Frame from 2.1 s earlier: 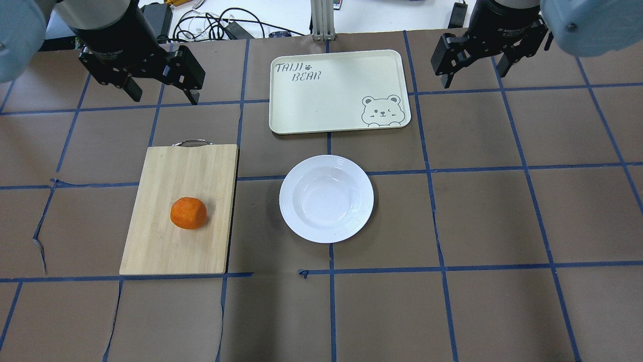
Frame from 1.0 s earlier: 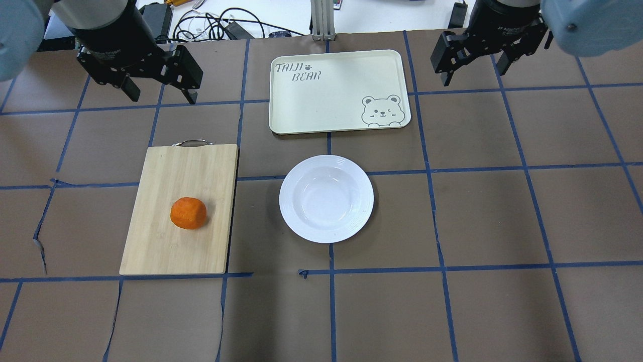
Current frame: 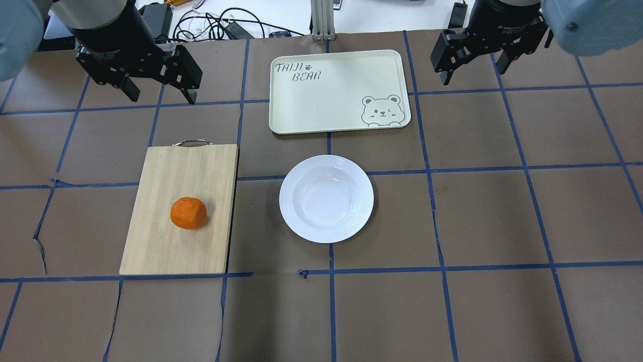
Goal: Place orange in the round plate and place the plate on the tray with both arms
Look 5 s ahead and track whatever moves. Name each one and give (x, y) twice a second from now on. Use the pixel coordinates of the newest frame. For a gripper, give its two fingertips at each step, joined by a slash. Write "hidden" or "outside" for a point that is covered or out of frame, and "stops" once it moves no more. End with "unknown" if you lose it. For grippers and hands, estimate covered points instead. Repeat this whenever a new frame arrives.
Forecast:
orange: (189, 213) (189, 213) (189, 213) (189, 213) (189, 213) (189, 213) (190, 211) (193, 207) (231, 188) (300, 182) (326, 185)
robot's left gripper: (137, 99)/(190, 101) (137, 99)/(190, 101) (138, 98)/(191, 100) (130, 107)/(181, 107) (146, 158)/(190, 156) (161, 198)/(200, 202) (170, 206)/(204, 211) (182, 200)/(209, 203) (231, 182)/(259, 180) (295, 180)/(322, 174) (306, 183)/(340, 174)

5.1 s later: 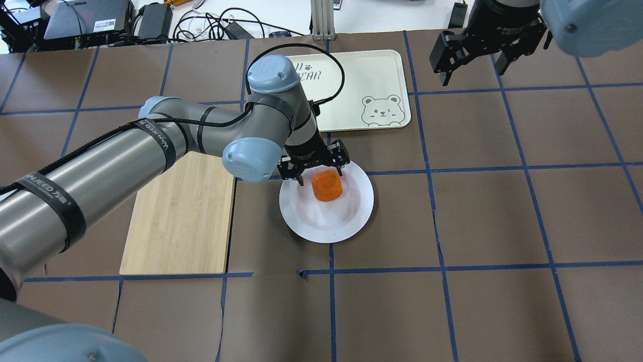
orange: (327, 185) (327, 185) (327, 185) (327, 185) (327, 185) (327, 185) (327, 185) (327, 185) (324, 183) (320, 181) (321, 164)
white round plate: (327, 199) (327, 199) (327, 199) (327, 199) (327, 199) (327, 199) (327, 199) (327, 199) (327, 199) (327, 199) (327, 182)
robot's left gripper: (304, 181)/(339, 172) (255, 134)/(295, 128) (201, 96)/(250, 88) (178, 90)/(229, 82) (171, 97)/(222, 90) (169, 97)/(221, 89) (168, 96)/(220, 89) (165, 97)/(217, 89) stops
robot's right gripper: (445, 81)/(496, 72) (444, 82)/(494, 72) (443, 82)/(494, 73) (425, 99)/(471, 94) (384, 138)/(423, 143) (357, 168)/(389, 178) (353, 178)/(383, 187) (348, 188)/(378, 198) (340, 195)/(369, 204) (342, 195)/(366, 202) (352, 195)/(354, 196)

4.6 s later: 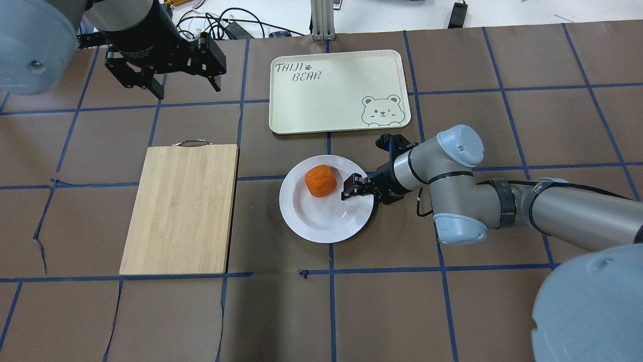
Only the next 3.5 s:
orange: (320, 181) (321, 158) (322, 135) (330, 86) (332, 82) stops
white round plate: (327, 199) (327, 177) (327, 153) (332, 100) (335, 97) stops
robot's right gripper: (344, 195)/(362, 201) (352, 190)/(355, 190) (355, 152)/(357, 153) (359, 97)/(361, 98) (359, 102)/(361, 103) (360, 96)/(370, 101) (378, 69)/(409, 74) (417, 55)/(458, 49)

